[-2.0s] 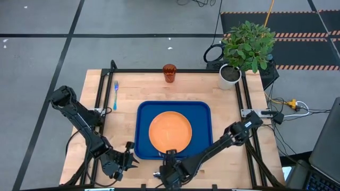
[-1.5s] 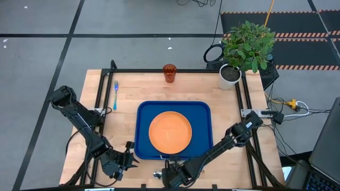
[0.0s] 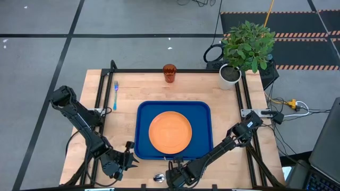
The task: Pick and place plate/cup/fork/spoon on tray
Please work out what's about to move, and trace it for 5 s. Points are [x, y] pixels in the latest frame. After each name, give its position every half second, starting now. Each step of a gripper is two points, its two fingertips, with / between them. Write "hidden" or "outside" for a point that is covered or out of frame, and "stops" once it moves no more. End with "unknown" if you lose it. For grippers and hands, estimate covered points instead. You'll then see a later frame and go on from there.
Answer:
metal spoon with orange handle: [172, 177] [171, 176] [165, 164] [164, 141] [168, 121] [168, 112] [167, 112] [162, 113] [157, 114] [144, 116] [138, 115]
robot's left gripper: [139, 163]/[138, 167] [139, 163]/[138, 167] [139, 164]/[138, 167] [147, 136]/[149, 139] [158, 120]/[160, 124] [162, 107]/[164, 110] [162, 107]/[164, 110] [162, 113]/[162, 113] [156, 112]/[156, 113] [147, 111]/[147, 112] [141, 113]/[141, 114]
robot's right gripper: [174, 175]/[174, 174] [172, 173]/[172, 172] [165, 171]/[165, 170] [170, 135]/[170, 134] [172, 118]/[172, 118] [172, 110]/[173, 109] [171, 110]/[171, 110] [169, 112]/[170, 111] [172, 110]/[176, 107] [175, 112]/[179, 108] [180, 116]/[184, 112]

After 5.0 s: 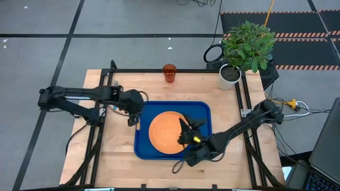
metal spoon with orange handle: [138, 115] [140, 119] [141, 124] [142, 127] stops
robot's left gripper: [141, 113]/[141, 114] [144, 115]/[144, 115] [145, 120]/[145, 121] [146, 118]/[146, 120] [144, 112]/[145, 117] [145, 109]/[146, 113] [151, 109]/[149, 113] [147, 113]/[145, 117] [144, 112]/[142, 116] [145, 109]/[143, 113] [156, 108]/[155, 113]
robot's right gripper: [180, 116]/[184, 112] [187, 116]/[190, 111] [187, 117]/[191, 112] [188, 119]/[191, 114] stops

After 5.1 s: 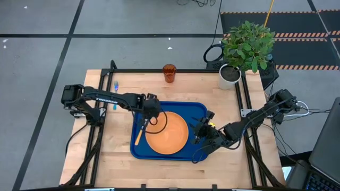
robot's left gripper: [154, 109]/[153, 114] [151, 112]/[150, 116] [149, 112]/[147, 117] [148, 111]/[146, 115] [149, 108]/[149, 112] [142, 121]/[141, 126] [143, 138]/[142, 143] [143, 140]/[142, 145] [142, 140]/[141, 145] stops

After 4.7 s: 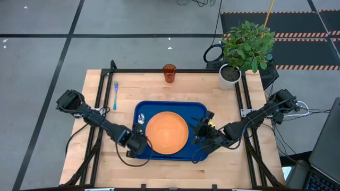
robot's left gripper: [142, 139]/[140, 144] [141, 139]/[139, 144] [141, 139]/[139, 144] [142, 140]/[141, 145] [142, 137]/[141, 142] [142, 125]/[141, 129] [146, 122]/[145, 127] [150, 123]/[149, 128] [151, 120]/[150, 125] [147, 95]/[148, 101] [146, 95]/[145, 101]
robot's right gripper: [188, 122]/[190, 117] [188, 122]/[190, 117] [188, 122]/[190, 117] [188, 122]/[190, 117] [188, 122]/[190, 117] [187, 121]/[190, 116] [187, 121]/[190, 116] [187, 121]/[190, 116] [186, 117]/[189, 113] [170, 90]/[173, 83] [167, 84]/[168, 78]

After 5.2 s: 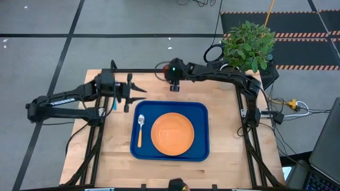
translucent amber cup: [169, 73] [169, 73] hidden hidden hidden hidden hidden hidden hidden hidden [199, 111]
robot's left gripper: [147, 92]/[146, 98] [144, 81]/[144, 87] [145, 82]/[145, 88] [146, 83]/[145, 88] [146, 82]/[145, 88] [146, 83]/[145, 88] [146, 83]/[145, 88] [146, 83]/[145, 88] [146, 83]/[145, 88] [146, 83]/[145, 88] [139, 73]/[141, 77]
robot's right gripper: [167, 78]/[168, 72] [168, 75]/[169, 69] [168, 77]/[169, 72] [170, 77]/[170, 76] [180, 84]/[180, 84] [193, 103]/[193, 103] [195, 112]/[195, 112] [195, 115]/[195, 115] [194, 115]/[195, 114] [193, 115]/[194, 111] [191, 106]/[192, 101]

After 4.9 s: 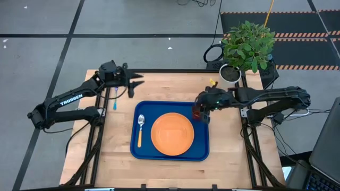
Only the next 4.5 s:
fork with light blue handle: [115, 95] [115, 95] [115, 95] [115, 95] [115, 95] [115, 95] [117, 95] [117, 95] [119, 94] [122, 94]
robot's left gripper: [143, 77]/[144, 82] [122, 72]/[127, 74] [117, 84]/[121, 85] [113, 89]/[117, 91] [113, 90]/[117, 92] [109, 94]/[114, 95] [113, 92]/[117, 93] [115, 93]/[119, 94] [117, 95]/[120, 96] [120, 95]/[120, 95]
robot's right gripper: [192, 109]/[193, 104] [195, 94]/[197, 90] [199, 92]/[202, 88] stops

